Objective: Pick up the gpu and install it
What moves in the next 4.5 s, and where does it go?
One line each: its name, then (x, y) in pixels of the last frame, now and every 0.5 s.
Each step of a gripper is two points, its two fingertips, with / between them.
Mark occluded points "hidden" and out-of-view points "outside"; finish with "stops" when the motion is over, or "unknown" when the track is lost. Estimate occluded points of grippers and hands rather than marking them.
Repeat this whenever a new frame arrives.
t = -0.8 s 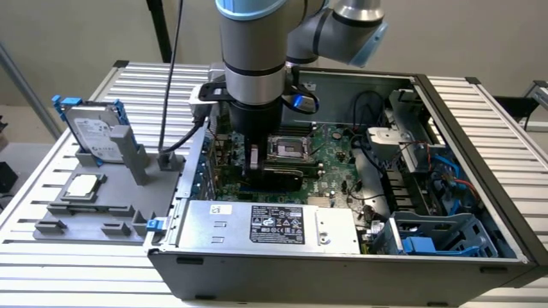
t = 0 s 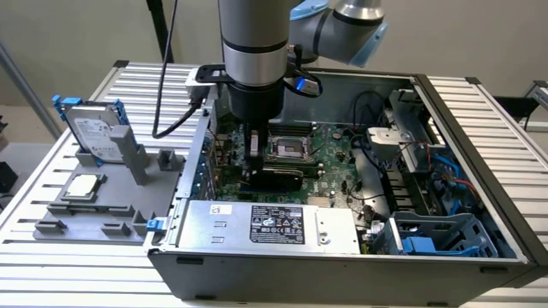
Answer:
gripper: (258, 162)/(258, 171) (258, 165)/(258, 166) (258, 165)/(258, 165) (258, 166)/(258, 167) (258, 168)/(258, 169) (258, 169)/(258, 170) (258, 163)/(258, 163) (258, 154)/(258, 154) (258, 145)/(258, 145) (258, 145)/(258, 145)

